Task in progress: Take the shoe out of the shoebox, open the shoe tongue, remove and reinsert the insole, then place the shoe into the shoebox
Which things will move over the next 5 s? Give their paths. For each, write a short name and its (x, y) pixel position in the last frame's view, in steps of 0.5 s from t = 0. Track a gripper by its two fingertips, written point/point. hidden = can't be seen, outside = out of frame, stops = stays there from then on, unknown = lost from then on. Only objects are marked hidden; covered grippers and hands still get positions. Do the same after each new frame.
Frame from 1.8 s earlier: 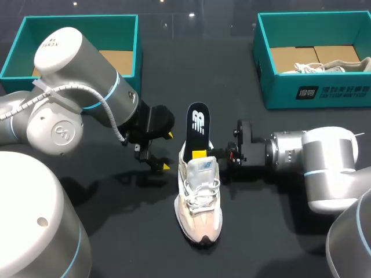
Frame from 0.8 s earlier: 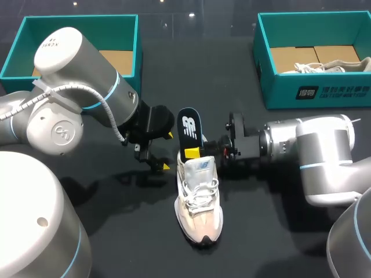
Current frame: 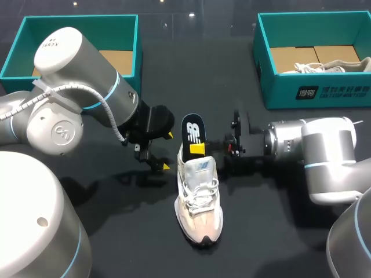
black insole with white logo: (196, 164) (196, 171) (196, 175) (197, 180) (198, 183) (198, 185) (198, 187) (198, 191) (198, 189) (199, 191) (199, 192)
robot's right gripper: (190, 150)/(190, 149) (188, 161)/(188, 161) (187, 151)/(187, 148) (190, 147)/(190, 146) (188, 160)/(188, 159) (186, 152)/(187, 148) (189, 145)/(189, 145) (190, 160)/(190, 159) (184, 151)/(185, 146) (188, 149)/(188, 149) (188, 157)/(188, 156)

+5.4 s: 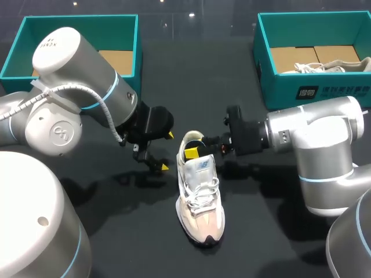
robot's left gripper: (169, 140)/(165, 168) (166, 138)/(162, 166) (159, 133)/(154, 162) (147, 124)/(139, 153) (129, 111)/(117, 139) (110, 95)/(95, 123) (102, 93)/(83, 120) (94, 90)/(72, 115) stops
robot's right gripper: (185, 155)/(189, 148) (188, 151)/(193, 144) (201, 142)/(207, 137) (215, 129)/(222, 127) (214, 123)/(215, 123) (205, 122)/(205, 122) (187, 133)/(187, 133) (178, 139)/(178, 139) (184, 146)/(185, 146) (184, 151)/(184, 151) (186, 156)/(187, 156)

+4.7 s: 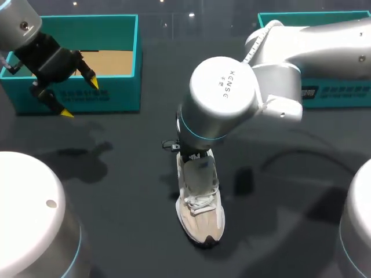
robot's right gripper: (185, 153)/(185, 153) (189, 160)/(189, 160) (189, 150)/(189, 150) (192, 154)/(192, 154) (193, 159)/(193, 159) (198, 157)/(198, 157) (199, 164)/(199, 164) (196, 164)/(196, 164) (196, 169)/(196, 169) (195, 157)/(195, 157) (195, 167)/(199, 166)

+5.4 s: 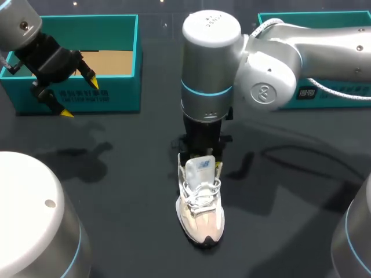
robot's right gripper: (188, 171)/(209, 168) (180, 173)/(211, 169) (179, 176)/(212, 172) (182, 179)/(215, 175) (186, 192)/(221, 190) (196, 201)/(228, 199) (204, 199)/(217, 198) (190, 184)/(203, 181) (192, 180)/(201, 179) (188, 183)/(198, 181) (188, 180)/(197, 178)

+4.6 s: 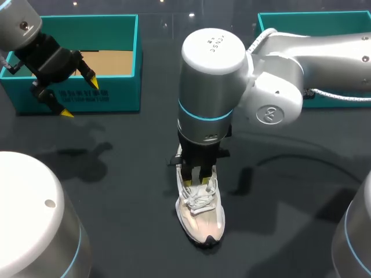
robot's right gripper: (189, 184)/(199, 182) (187, 178)/(196, 176) (187, 171)/(196, 168) (185, 162)/(198, 154) (192, 162)/(208, 135) (202, 160)/(203, 131) (197, 153)/(194, 125) (196, 145)/(190, 119) (194, 148)/(188, 123) (191, 148)/(188, 130) (193, 152)/(191, 137)

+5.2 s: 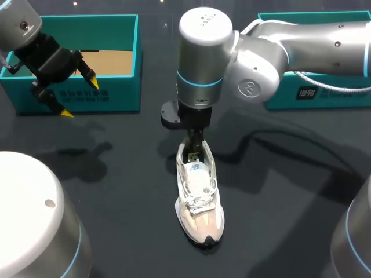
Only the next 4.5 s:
white and beige sneaker: (199, 189) (202, 187) (208, 181) (222, 167) (236, 156) (252, 137) (263, 120) (274, 102) (296, 75) (320, 46)
black insole with white logo: (198, 192) (201, 190) (207, 184) (221, 170) (235, 160) (251, 141) (262, 124) (273, 107) (295, 81) (319, 53)
robot's left gripper: (94, 90)/(72, 115) (94, 90)/(73, 115) (94, 90)/(73, 115) (94, 90)/(72, 115) (93, 89)/(71, 114) (83, 84)/(63, 109) (80, 80)/(61, 105) stops
robot's right gripper: (193, 154)/(191, 139) (191, 151)/(190, 146) (199, 139)/(198, 134) (215, 119)/(215, 114) (226, 110)/(226, 105) (246, 90)/(246, 85) (255, 77)/(254, 73) (266, 60)/(265, 55) (278, 47)/(278, 42) (308, 18)/(308, 14)

